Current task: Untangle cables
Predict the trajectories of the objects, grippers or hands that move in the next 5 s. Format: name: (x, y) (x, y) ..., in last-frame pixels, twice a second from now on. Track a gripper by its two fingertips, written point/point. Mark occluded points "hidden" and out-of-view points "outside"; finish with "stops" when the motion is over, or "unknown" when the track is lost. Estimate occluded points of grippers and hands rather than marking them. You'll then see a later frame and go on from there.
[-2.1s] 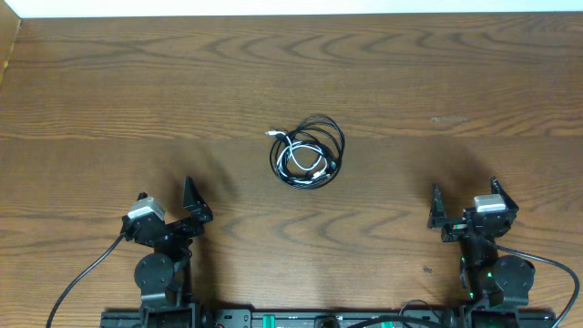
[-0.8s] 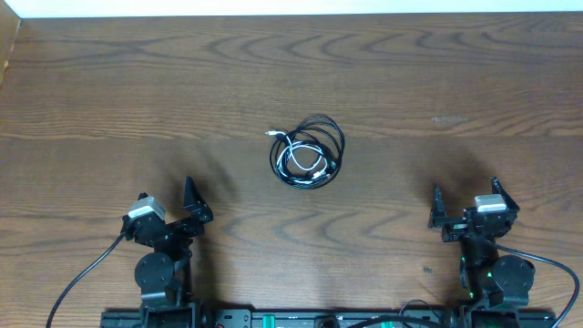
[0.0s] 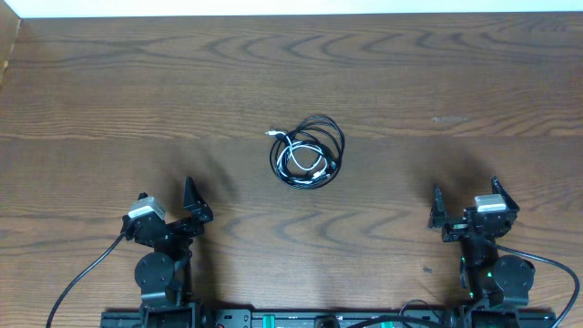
robot's left gripper: (147, 196)/(190, 181) (147, 196)/(190, 181) (150, 195)/(192, 182) (152, 194)/(195, 182) (153, 194)/(196, 182) (154, 194)/(197, 182) (155, 193)/(198, 182) (155, 193)/(198, 182) (155, 193)/(198, 182) (155, 193)/(198, 182) (159, 192)/(203, 183)

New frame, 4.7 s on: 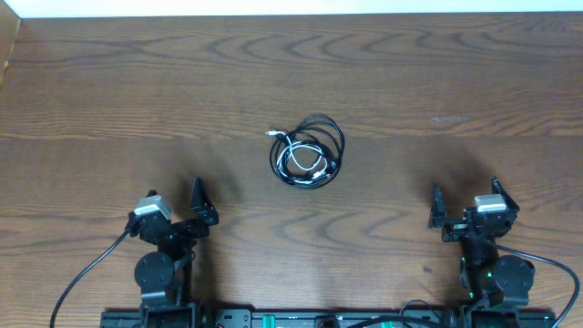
robot's left gripper: (156, 193)/(199, 182) (155, 186)/(201, 177) (165, 141)/(212, 135) (164, 133)/(211, 126) (164, 133)/(211, 126) (164, 125)/(208, 119) (177, 128)/(220, 124) (215, 130)/(254, 128) (219, 132)/(258, 130) (226, 131)/(267, 128) (255, 151)/(291, 151)
robot's right gripper: (436, 185)/(489, 179) (437, 185)/(490, 180) (437, 185)/(490, 180) (432, 186)/(484, 179) (429, 186)/(479, 179) (420, 184)/(467, 172) (406, 132)/(446, 119) (375, 115)/(408, 101) (332, 117)/(358, 99) (338, 115)/(367, 103) (342, 114)/(374, 102)

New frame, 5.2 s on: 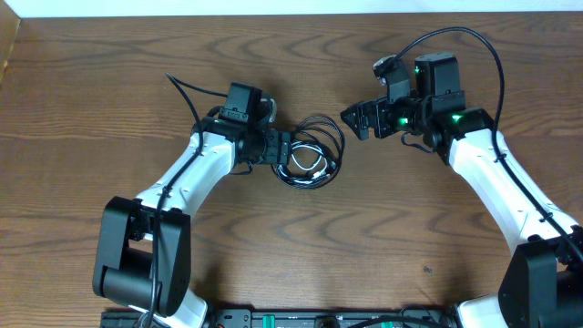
black cable: (309, 152) (309, 152) (309, 152) (309, 154) (296, 139) (290, 127) (302, 113) (309, 116) (316, 123) (332, 135) (342, 144)
white cable: (300, 159) (300, 159) (300, 159) (300, 160) (286, 150) (280, 142) (289, 129) (274, 128) (228, 140) (260, 152) (276, 167)
robot's left gripper: (258, 151)/(291, 153) (265, 148)/(286, 151) (277, 152)/(292, 155) (280, 157)/(290, 159) (294, 124)/(296, 124) (298, 91)/(300, 91) (300, 78)/(302, 78) (264, 65)/(266, 65) (229, 82)/(230, 81) (262, 101)/(270, 99) (260, 114)/(299, 110)
robot's right gripper: (342, 115)/(374, 104) (336, 119)/(371, 108) (337, 119)/(372, 109) (337, 122)/(372, 112) (337, 121)/(372, 111) (334, 115)/(365, 105) (314, 130)/(327, 129) (381, 125)/(381, 125) (437, 135)/(437, 135) (440, 129)/(440, 129) (456, 146)/(458, 147)

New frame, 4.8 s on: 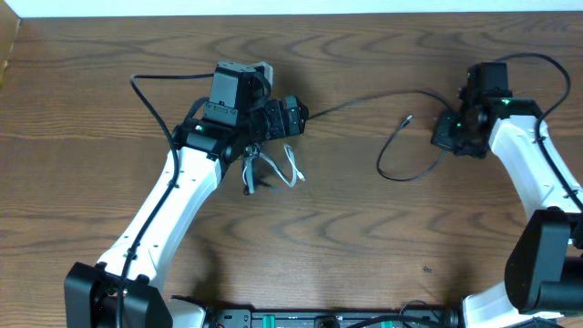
black cable: (339, 142) (345, 147) (351, 150) (351, 150) (353, 138) (353, 118) (348, 118) (342, 117) (339, 117) (340, 119) (351, 122)
white cable: (271, 165) (283, 169) (293, 172) (293, 172) (301, 148) (309, 112) (299, 115) (289, 118) (282, 116) (285, 119) (300, 97)
robot's left gripper: (270, 119)/(308, 112) (255, 124)/(293, 121) (297, 156)/(328, 160) (305, 167)/(324, 170) (311, 168)/(313, 168) (315, 105)/(316, 105) (298, 97)/(299, 97) (293, 96)/(295, 96) (284, 97)/(285, 97) (287, 101)/(288, 100) (284, 76)/(286, 76)
robot's right gripper: (444, 141)/(444, 141) (432, 135)/(457, 145) (426, 130)/(455, 141) (425, 130)/(454, 140) (412, 126)/(440, 134) (342, 106)/(361, 105) (337, 109)/(357, 110) (313, 114)/(332, 115) (311, 116)/(330, 113) (302, 99)/(319, 99) (330, 130)/(330, 130)

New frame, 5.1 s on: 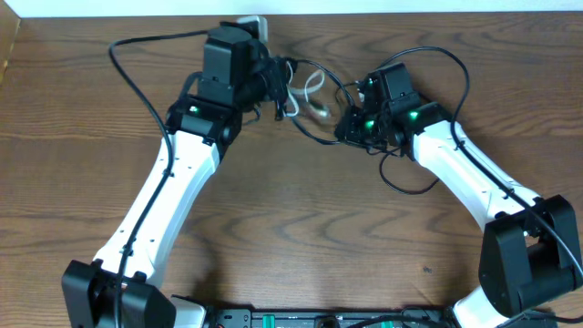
black cable: (353, 122) (362, 130) (367, 139) (349, 144) (349, 144) (349, 143) (347, 141) (344, 139) (340, 137) (333, 137) (321, 120)
white cable: (303, 91) (287, 100) (282, 127) (271, 156) (271, 155) (270, 155) (273, 155) (280, 154) (288, 153) (287, 143) (281, 112)
robot's left gripper: (280, 63)/(282, 63) (232, 80)/(233, 80) (234, 104)/(236, 104) (248, 120)/(274, 119) (250, 120)/(276, 120) (277, 127)/(302, 130) (281, 135)/(283, 135) (276, 93)/(278, 93) (289, 94)/(291, 94) (292, 85)/(294, 85) (262, 66)/(263, 64)
robot's right gripper: (337, 134)/(337, 134) (388, 127)/(388, 127) (365, 133)/(368, 133) (339, 137)/(355, 136) (344, 128)/(368, 130) (345, 127)/(372, 130) (344, 126)/(371, 128) (330, 126)/(355, 127) (322, 124)/(345, 124) (317, 123)/(335, 121) (317, 134)/(326, 123)

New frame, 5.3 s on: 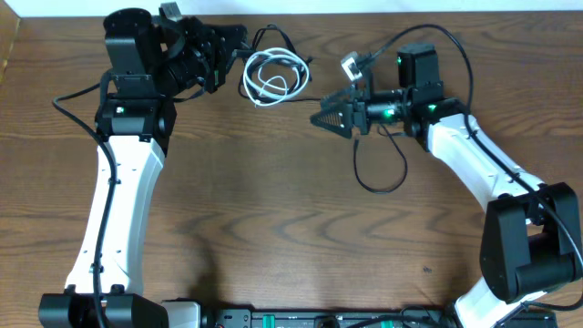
black cable: (312, 96) (312, 97) (313, 101) (319, 120) (324, 138) (325, 138) (325, 138) (321, 141) (317, 137) (323, 130) (335, 128)
white cable: (276, 77) (282, 75) (289, 80) (299, 113) (309, 146) (307, 147) (306, 148) (308, 141) (310, 126) (320, 109) (332, 106)
robot's left gripper: (244, 32)/(244, 30) (244, 31)/(244, 28) (246, 42)/(246, 39) (221, 64)/(246, 56) (280, 80)/(311, 88) (303, 104)/(330, 111) (307, 120)/(320, 124) (316, 110)/(317, 111) (309, 93)/(310, 93) (290, 53)/(290, 54) (277, 51)/(277, 51)
robot's right gripper: (310, 118)/(318, 104) (279, 87)/(293, 80) (298, 81)/(298, 81) (329, 137)/(329, 137) (333, 141)/(333, 141) (333, 141)/(333, 141) (331, 135)/(331, 135) (331, 129)/(331, 129) (323, 119)/(323, 119) (329, 112)/(329, 112) (348, 133)/(373, 136)

